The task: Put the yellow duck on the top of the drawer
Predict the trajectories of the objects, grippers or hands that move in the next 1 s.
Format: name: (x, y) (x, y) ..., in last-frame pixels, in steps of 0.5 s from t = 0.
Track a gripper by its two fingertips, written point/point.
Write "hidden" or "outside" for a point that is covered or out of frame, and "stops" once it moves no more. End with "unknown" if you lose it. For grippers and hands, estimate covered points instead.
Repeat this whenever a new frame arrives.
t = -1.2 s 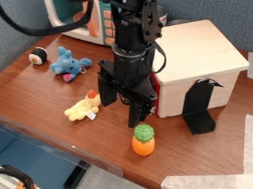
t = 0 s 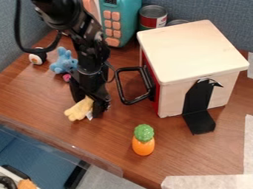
yellow plush duck: (84, 107) (93, 92) (147, 48)
black robot gripper: (81, 103)/(96, 116) (92, 87)/(104, 100) (145, 43)/(160, 55)

